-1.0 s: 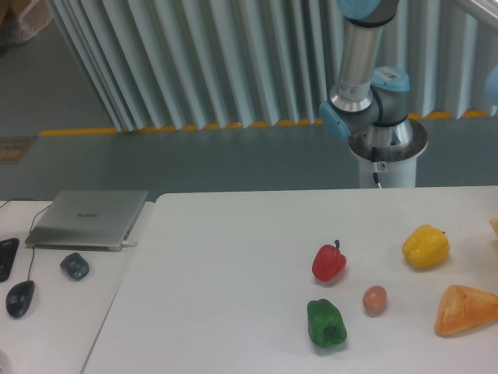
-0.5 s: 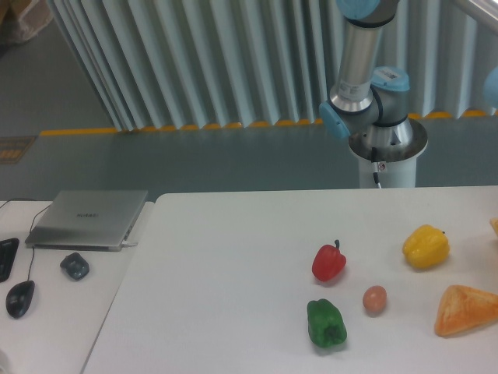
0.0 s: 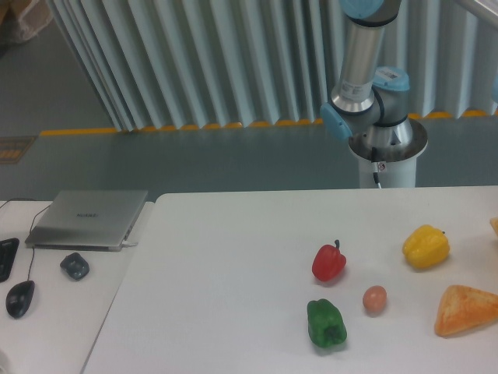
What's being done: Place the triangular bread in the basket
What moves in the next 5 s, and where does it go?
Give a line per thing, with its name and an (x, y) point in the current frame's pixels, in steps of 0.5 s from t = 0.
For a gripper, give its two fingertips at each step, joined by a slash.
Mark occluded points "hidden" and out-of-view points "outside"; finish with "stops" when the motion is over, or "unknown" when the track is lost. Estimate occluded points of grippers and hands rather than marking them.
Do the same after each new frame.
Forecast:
triangular bread: (465, 309) (465, 309) (465, 309) (465, 309) (465, 309) (465, 309) (467, 310) (472, 301) (475, 269) hidden hidden
gripper: outside outside outside outside/(496, 239) (479, 285)/(440, 260) (481, 318)/(447, 287) (488, 319)/(458, 290) (490, 305)/(477, 294) (485, 264)/(471, 255) outside outside

